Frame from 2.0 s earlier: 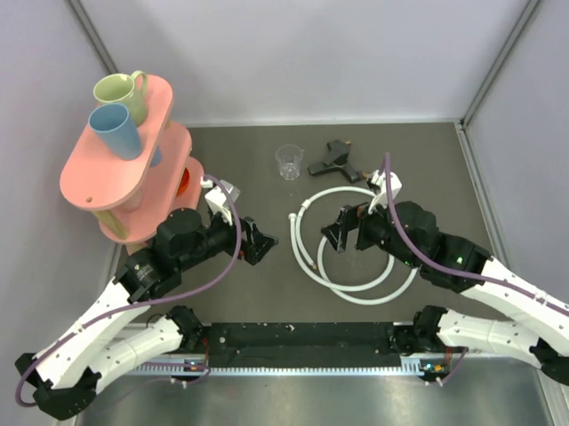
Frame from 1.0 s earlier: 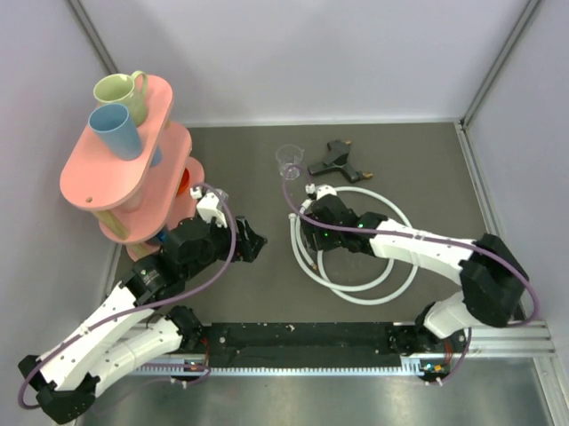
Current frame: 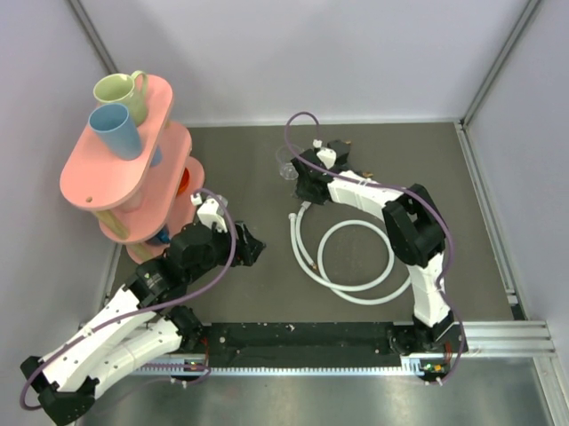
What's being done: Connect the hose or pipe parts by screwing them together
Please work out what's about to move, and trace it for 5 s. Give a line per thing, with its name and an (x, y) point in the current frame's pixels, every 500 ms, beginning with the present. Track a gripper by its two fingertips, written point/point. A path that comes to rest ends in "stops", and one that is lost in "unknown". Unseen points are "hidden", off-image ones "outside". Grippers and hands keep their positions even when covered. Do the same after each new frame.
white coiled hose: (353, 248) (353, 248) (353, 248) (354, 245) (353, 240) (352, 235) (350, 231) (351, 229) (354, 229) (352, 235) (353, 237)
robot's left gripper: (241, 242)/(263, 243) (243, 243)/(263, 244) (246, 241)/(266, 244) (268, 227)/(288, 227) (289, 212)/(306, 212) (309, 202)/(323, 203) (311, 200)/(325, 202) (313, 215)/(324, 219) (326, 222)/(327, 223) (317, 230)/(318, 230) (317, 240)/(317, 240)
robot's right gripper: (300, 196)/(313, 199) (308, 199)/(320, 204) (316, 199)/(318, 200) (320, 200)/(321, 200) (325, 178)/(326, 178) (323, 173)/(324, 173) (326, 171)/(327, 171) (333, 162)/(334, 162) (340, 158)/(341, 158) (330, 190)/(348, 176) (318, 214)/(323, 184)

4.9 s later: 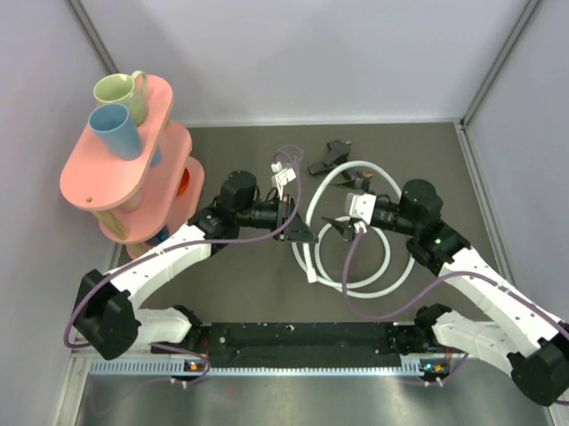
white coiled hose: (353, 236) (352, 241) (355, 246) (357, 246) (358, 246) (358, 246) stops
robot's left gripper: (317, 239)/(318, 239) (314, 243)/(314, 243) (283, 202)/(294, 206) (275, 209)/(286, 211) (278, 203)/(286, 205) (282, 206)/(288, 207) (285, 208)/(286, 208) (287, 207)/(289, 208) (291, 217)/(293, 219) stops
robot's right gripper: (322, 215)/(329, 185) (312, 202)/(312, 195) (327, 179)/(328, 177) (339, 170)/(340, 168) (340, 170)/(341, 169) (341, 170)/(342, 168) (341, 172)/(343, 170) (322, 211)/(330, 179) (309, 223)/(307, 196) (298, 217)/(296, 199) (296, 220)/(292, 204)

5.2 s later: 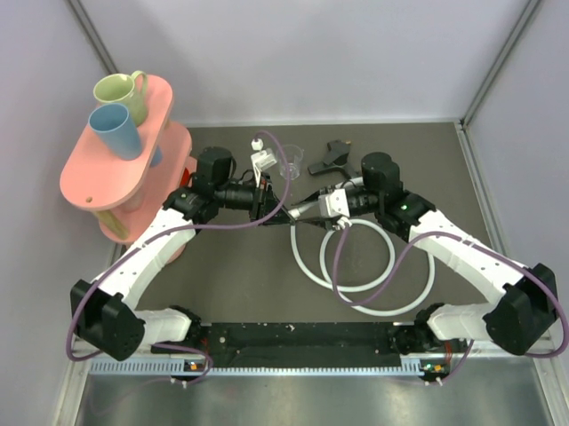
white coiled hose: (362, 248) (363, 249) (364, 250) (371, 249) stops
dark faucet with brass fittings: (338, 162) (338, 162) (338, 162) (338, 162) (338, 162) (342, 161) (340, 168) (324, 189) (286, 222) (260, 254) (257, 255)
robot's left gripper: (293, 218)/(294, 221) (290, 215)/(294, 220) (277, 176)/(291, 182) (307, 159)/(321, 157) (325, 159)/(336, 155) (340, 156)/(340, 156) (338, 171)/(338, 171) (316, 185)/(316, 185) (268, 228)/(268, 228) (252, 243)/(254, 242) (230, 213)/(246, 211)
robot's right gripper: (295, 220)/(292, 206) (293, 214)/(293, 211) (316, 188)/(317, 186) (352, 168)/(353, 166) (364, 163)/(366, 162) (369, 162)/(371, 160) (374, 162)/(376, 160) (376, 162)/(377, 160) (373, 165)/(375, 164) (371, 166)/(373, 165) (363, 173)/(365, 171)

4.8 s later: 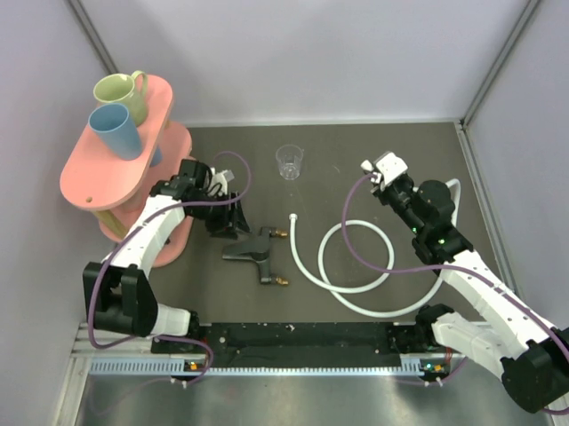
white coiled hose: (376, 247) (373, 248) (373, 248) (373, 248) (372, 249) (369, 253) (366, 258) stops
robot's left gripper: (238, 237)/(250, 233) (248, 205)/(267, 206) (260, 232)/(277, 234) (258, 240)/(270, 241) (257, 240)/(265, 240) (261, 241)/(269, 242) (267, 241)/(274, 241) stops
robot's right gripper: (370, 167)/(372, 166) (361, 175)/(363, 173) (361, 175)/(363, 173) (362, 175)/(364, 173) (360, 176)/(361, 175) (333, 198)/(334, 196) (303, 230)/(302, 228) (298, 231)/(298, 229) (296, 232)/(296, 230) stops

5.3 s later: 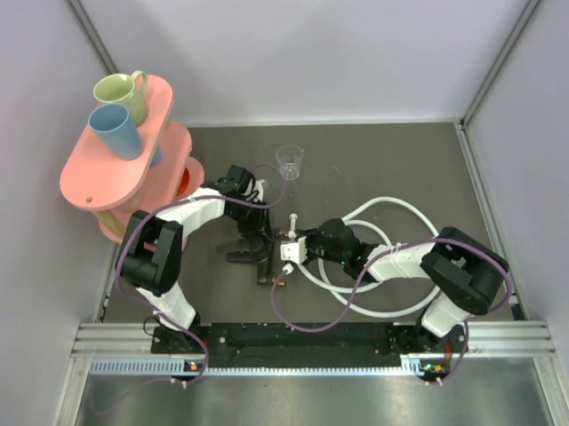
robot's left gripper: (267, 241)/(273, 240) (268, 243)/(274, 242) (268, 247)/(274, 246) (266, 248)/(274, 247) (264, 248)/(275, 248) (267, 248)/(268, 248) (266, 247)/(271, 248) (266, 247)/(272, 247) stops
robot's right gripper: (295, 234)/(295, 233) (297, 237)/(297, 235) (296, 243)/(297, 241) (296, 243)/(296, 242) (294, 244)/(295, 242) (293, 244)/(293, 243) (294, 243)/(295, 242) (292, 242)/(293, 242) (295, 247)/(295, 246) (295, 245)/(296, 244) (292, 243)/(293, 242)

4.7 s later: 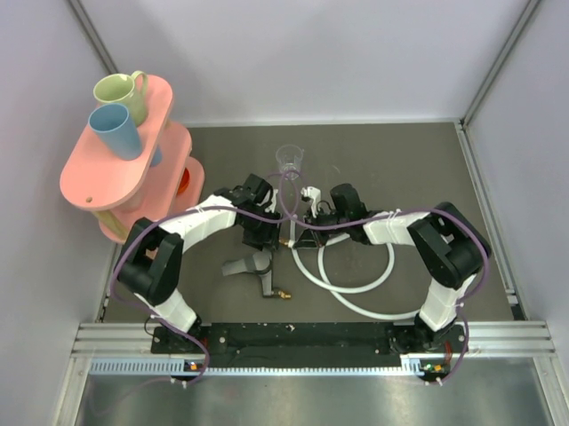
robot's left gripper: (264, 249)/(278, 251) (264, 249)/(272, 249) (269, 250)/(276, 251) (271, 252)/(278, 253) (267, 252)/(274, 253) (267, 248)/(273, 249) (264, 246)/(271, 246) (282, 244)/(287, 245) (278, 243)/(284, 243) (279, 248)/(284, 249) (282, 244)/(286, 245)
robot's right gripper: (294, 244)/(295, 243) (293, 243)/(293, 242) (297, 247)/(298, 245) (299, 248)/(299, 247) (293, 248)/(294, 246) (292, 242)/(292, 241) (289, 235)/(289, 234) (282, 227)/(282, 227) (295, 204)/(300, 198) (305, 242)/(305, 212) (310, 260)/(305, 236)

